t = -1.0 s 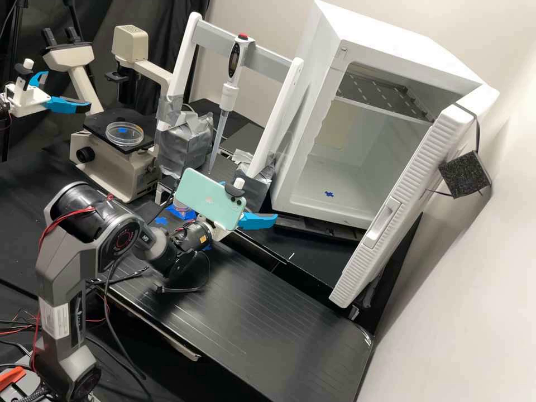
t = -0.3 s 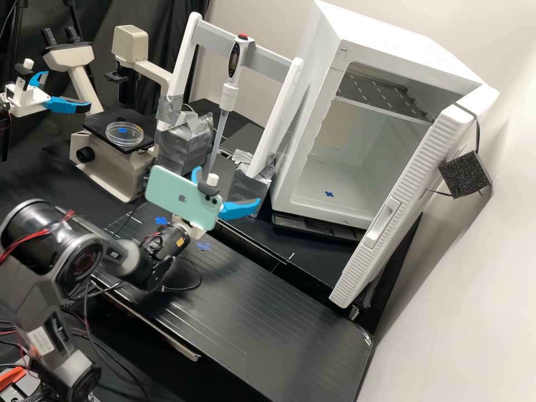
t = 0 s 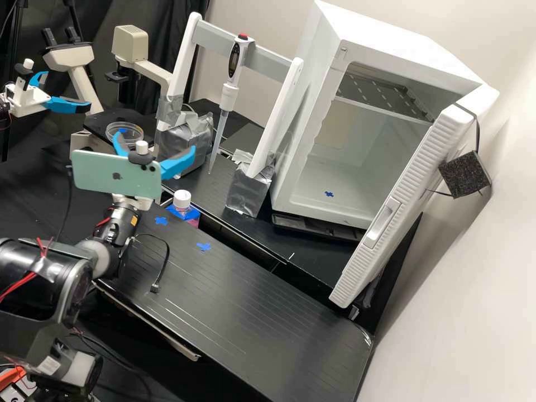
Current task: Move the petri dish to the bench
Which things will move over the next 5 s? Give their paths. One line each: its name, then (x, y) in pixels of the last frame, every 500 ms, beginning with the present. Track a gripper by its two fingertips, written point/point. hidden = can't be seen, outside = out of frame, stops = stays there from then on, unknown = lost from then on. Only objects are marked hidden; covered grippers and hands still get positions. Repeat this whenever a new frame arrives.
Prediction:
robot's right gripper: (195, 152)/(121, 137) (164, 130)/(87, 122) (153, 123)/(74, 119) (133, 103)/(53, 105) (138, 112)/(66, 112) (154, 122)/(88, 116) (157, 130)/(93, 123) (154, 132)/(101, 126) (146, 131)/(109, 125) (143, 131)/(107, 126) (154, 134)/(91, 126)

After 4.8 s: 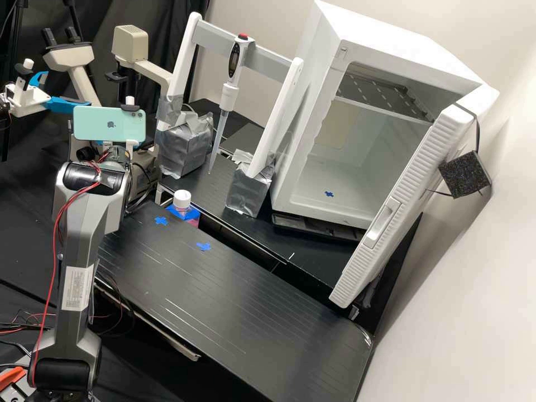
clear petri dish: hidden hidden hidden hidden hidden hidden hidden hidden (154, 184) (166, 197) (185, 217)
robot's right gripper: (142, 130)/(105, 125) (155, 134)/(92, 126) (152, 134)/(99, 127) (144, 132)/(108, 127) (142, 131)/(106, 128) (141, 132)/(104, 128) (140, 123)/(100, 118) (142, 143)/(101, 139) (159, 172)/(116, 168) (203, 209)/(163, 198) (222, 243)/(184, 229)

